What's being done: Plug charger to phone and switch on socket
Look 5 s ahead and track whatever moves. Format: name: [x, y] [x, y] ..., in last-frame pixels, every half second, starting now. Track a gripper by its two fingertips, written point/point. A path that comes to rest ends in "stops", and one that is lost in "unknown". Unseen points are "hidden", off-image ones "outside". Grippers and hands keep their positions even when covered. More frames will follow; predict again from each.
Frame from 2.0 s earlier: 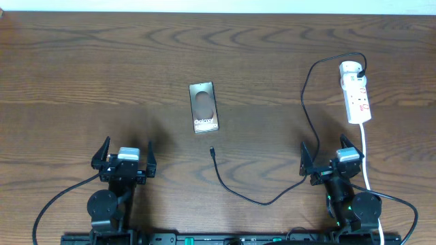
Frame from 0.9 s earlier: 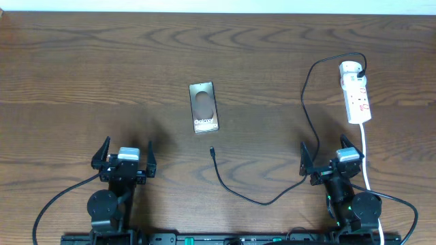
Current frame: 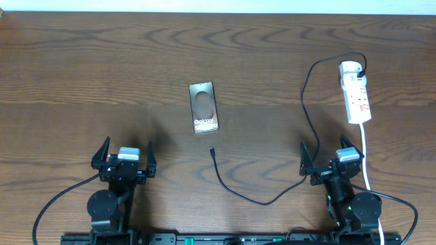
robot's left gripper: [111, 138]/[149, 142] [111, 138]/[149, 142] [111, 138]/[149, 142] [114, 138]/[151, 143] [118, 101]/[155, 111] [129, 69]/[162, 78] [157, 73]/[189, 85] [175, 62]/[206, 75] [169, 67]/[201, 72] [168, 73]/[199, 76] [168, 74]/[199, 75]

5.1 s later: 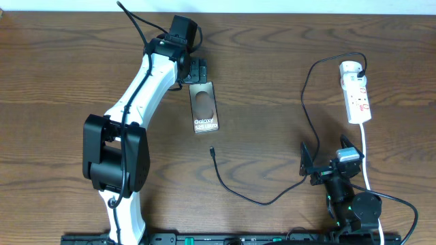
robot's left gripper: [168, 74]/[199, 75] [169, 80]/[199, 80] [181, 94]/[209, 92] [187, 98]/[215, 96] [187, 102]/[215, 100] [188, 105]/[216, 104] [190, 107]/[218, 106] [194, 107]/[216, 106] [195, 107]/[215, 106] [195, 110]/[216, 109] [196, 106]/[217, 104]

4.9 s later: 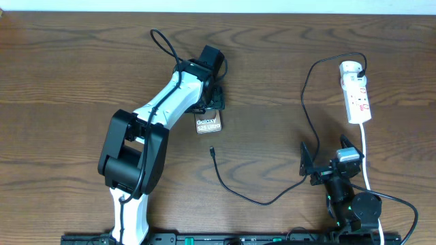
Galaxy smartphone: [206, 107] [203, 108] [191, 98] [183, 93] [187, 90] [190, 86] [195, 84] [200, 82] [197, 73] [187, 68] [162, 81]
robot's left gripper: [196, 106]/[217, 104] [194, 107]/[215, 104] [180, 95]/[201, 86] [173, 94]/[192, 80] [175, 92]/[193, 78] [176, 93]/[188, 73] [200, 94]/[207, 69] [203, 94]/[209, 68] [200, 80]/[204, 55] [189, 77]/[196, 54] [150, 88]/[165, 71]
robot's right gripper: [302, 143]/[338, 135] [302, 143]/[338, 135] [302, 143]/[338, 135] [302, 143]/[338, 135] [299, 144]/[335, 134] [295, 142]/[328, 135] [285, 124]/[315, 120] [275, 115]/[301, 112] [263, 115]/[287, 112] [236, 107]/[257, 105] [225, 115]/[243, 113]

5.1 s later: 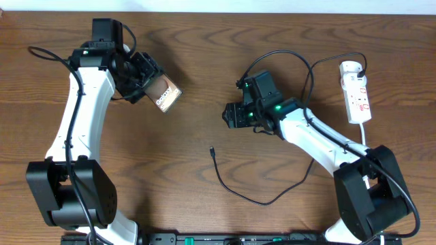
Galaxy smartphone: [156, 85] [152, 94] [156, 95] [167, 94] [178, 95] [184, 98] [185, 99] [187, 100] [213, 69] [221, 41] [218, 36]
robot's left gripper: [146, 89]/[162, 73] [143, 99]/[160, 82] [148, 101]/[159, 80] [161, 102]/[172, 80] [170, 102]/[180, 81] [178, 104]/[190, 83] [179, 103]/[190, 84] [184, 94]/[185, 93] [181, 84]/[194, 71] [181, 47]/[190, 33] [184, 40]/[190, 24]
robot's right gripper: [223, 116]/[241, 115] [208, 105]/[220, 105] [193, 93]/[204, 94] [184, 97]/[194, 98] [181, 99]/[190, 100] [185, 97]/[191, 97] [187, 98]/[189, 98] [191, 97]/[192, 97] [218, 62]/[218, 63] [234, 36]/[234, 36] [231, 33]/[231, 33]

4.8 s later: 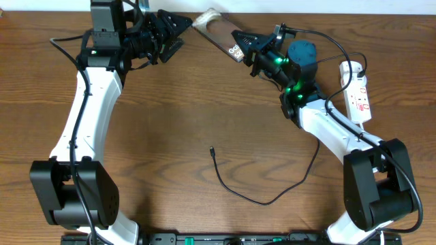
Galaxy smartphone: [221, 35] [215, 37] [209, 39] [203, 40] [204, 41] [202, 48] [176, 58] [149, 67] stops
robot's left gripper: [183, 38]/[190, 22] [195, 43]/[201, 28] [201, 32]/[204, 21] [197, 27]/[198, 24] [198, 26]/[198, 25] [202, 38]/[202, 37] [189, 64]/[190, 64] [142, 52]/[142, 51] stops
robot's right gripper: [232, 34]/[232, 34] [222, 39]/[222, 39] [214, 44]/[214, 44] [210, 42]/[209, 43] [205, 44]/[205, 51] [222, 31]/[225, 50] [235, 78]/[255, 91] [209, 117]/[228, 115] [206, 151]/[217, 148] [209, 155]/[216, 153] [209, 151]/[209, 151]

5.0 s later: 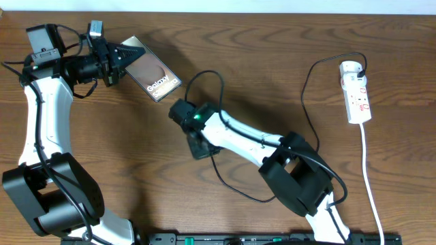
black charger cable: [315, 138] [313, 127] [313, 127] [312, 127] [312, 127] [314, 127] [313, 128] [313, 127] [310, 125] [308, 123] [306, 121]
robot's right gripper: [209, 151]/[209, 151] [228, 114]/[228, 114] [230, 113]/[234, 112] [224, 120]/[228, 120] [229, 115]/[229, 115] [231, 117]/[233, 116] [227, 119]/[234, 119] [232, 122]/[234, 122] [220, 114]/[220, 114] [218, 108]/[218, 108] [195, 120]/[195, 120]

